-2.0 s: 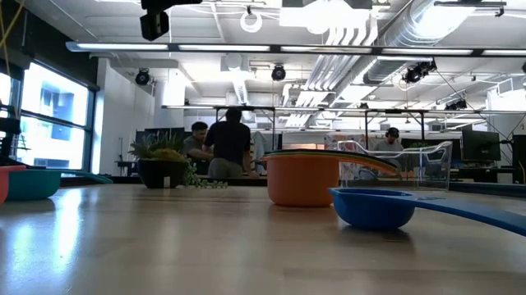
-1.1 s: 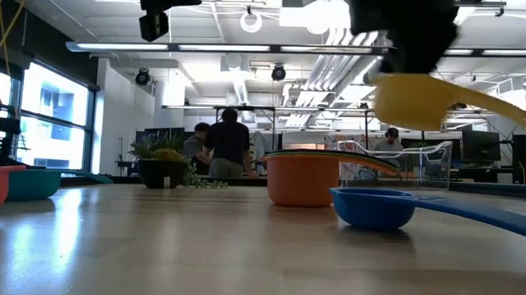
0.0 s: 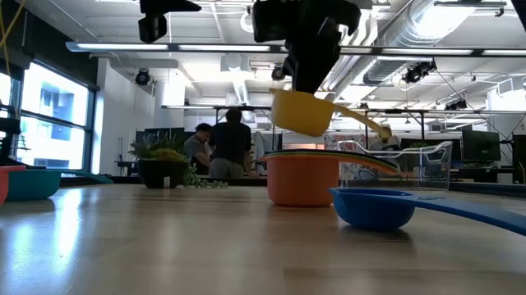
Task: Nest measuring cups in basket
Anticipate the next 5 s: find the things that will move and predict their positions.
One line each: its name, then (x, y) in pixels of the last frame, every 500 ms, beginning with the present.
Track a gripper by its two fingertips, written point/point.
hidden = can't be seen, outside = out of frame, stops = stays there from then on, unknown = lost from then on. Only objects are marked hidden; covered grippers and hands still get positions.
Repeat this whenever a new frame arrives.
yellow measuring cup: (311, 113) (313, 143) (311, 148) (311, 159) stops
robot's right gripper: (298, 113)/(298, 113) (299, 140)/(299, 140) (297, 139)/(294, 141) (315, 126)/(312, 129) (352, 163)/(349, 163) (371, 166)/(367, 167) (387, 163)/(382, 164) (388, 155)/(382, 156) (356, 149)/(354, 150) (343, 150)/(343, 152) (343, 164)/(342, 165)

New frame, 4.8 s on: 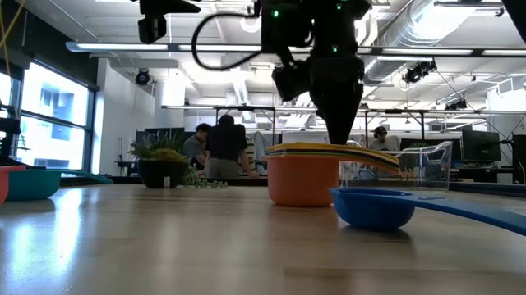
robot's left gripper: (199, 10)/(200, 2) (199, 10)/(200, 2) (199, 10)/(200, 2) (199, 10)/(200, 2) (200, 10)/(200, 3) (194, 12)/(195, 5) (125, 32)/(127, 24) (43, 57)/(43, 50) (3, 123)/(6, 122) (43, 118)/(48, 116) (47, 137)/(54, 136)
robot's right gripper: (338, 156)/(338, 158) (353, 162)/(351, 164) (353, 159)/(352, 163) (349, 159)/(348, 162) (354, 157)/(352, 159) (346, 113)/(346, 117) (364, 80)/(363, 85) (367, 76)/(369, 81) (361, 75)/(367, 80) (354, 74)/(361, 79) (354, 74)/(359, 79)

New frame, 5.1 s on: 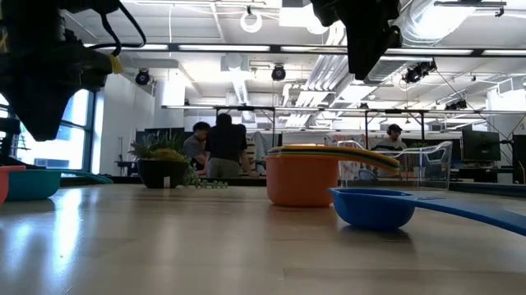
teal measuring cup: (37, 183) (37, 183) (37, 183) (37, 183) (42, 183) (69, 163) (109, 123) (139, 88) (144, 123) (112, 179) (104, 190)
robot's left gripper: (48, 139)/(54, 138) (37, 147)/(52, 148) (21, 161)/(35, 162) (17, 168)/(28, 170) (27, 173)/(32, 174) (40, 173)/(40, 173) (113, 117)/(113, 117) (153, 80)/(153, 80) (159, 127)/(159, 127) (152, 164)/(149, 163) (150, 161)/(147, 161)
robot's right gripper: (354, 74)/(359, 79) (358, 70)/(362, 76) (358, 71)/(361, 76) (356, 70)/(360, 76) (355, 70)/(358, 76) (354, 70)/(358, 76) (354, 69)/(360, 76) (355, 67)/(366, 74) (358, 63)/(371, 70) (354, 63)/(366, 70) (353, 63)/(365, 69)

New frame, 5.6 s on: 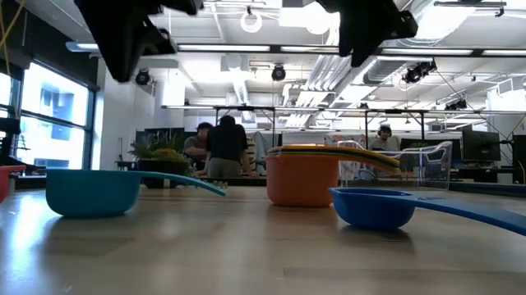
teal measuring cup: (103, 191) (103, 191) (103, 191) (103, 191) (103, 191) (103, 191) (103, 191) (103, 191) (145, 182) (134, 154) (202, 111)
robot's left gripper: (128, 86)/(126, 84) outside outside outside outside outside outside outside outside outside outside
robot's right gripper: (344, 57)/(354, 66) outside/(251, 3) outside outside outside/(141, 20) (111, 94)/(128, 108) (109, 150)/(127, 159) (121, 173)/(133, 177) (134, 196)/(141, 197) (133, 166)/(134, 166) (183, 93)/(184, 93)

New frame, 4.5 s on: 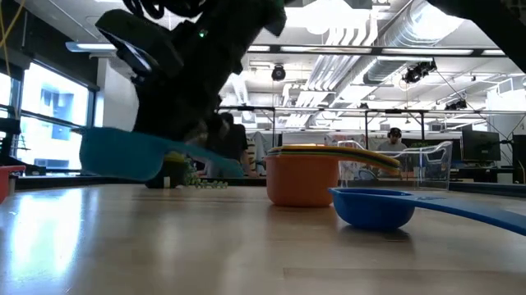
teal measuring cup: (134, 154) (202, 111) (270, 68) (338, 25) (341, 55) (327, 81) (310, 107) (310, 131) (310, 147) (311, 157) (311, 159)
robot's right gripper: (133, 166)/(134, 166) (183, 93)/(184, 93) (264, 51)/(264, 51) (333, 37)/(333, 37) (345, 72)/(345, 72) (309, 105)/(309, 105) (308, 125)/(308, 125) (309, 145)/(309, 145) (307, 149)/(311, 150) (306, 147)/(316, 149) (309, 125)/(319, 128)

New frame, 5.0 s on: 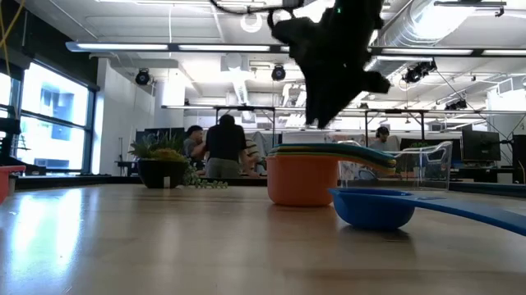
red measuring cup: (3, 181) (3, 181) (3, 181) (3, 181) (3, 181) (3, 181) (3, 180) (4, 178) (4, 176) (74, 137) (217, 83)
robot's left gripper: outside outside outside (42, 41)/(41, 27) (29, 111)/(28, 102) (5, 152)/(2, 146) (5, 168)/(1, 164) (1, 174)/outside outside (61, 171)/(61, 170) (207, 130)/(208, 129)
robot's right gripper: (309, 125)/(319, 128) (292, 54)/(301, 61) (311, 6)/(320, 14) (333, 8)/(340, 13) (336, 18)/(342, 22) (337, 19)/(343, 23) (338, 19)/(344, 23) (338, 19)/(344, 23) (338, 19)/(344, 23) (338, 19)/(344, 24) (343, 25)/(349, 29)

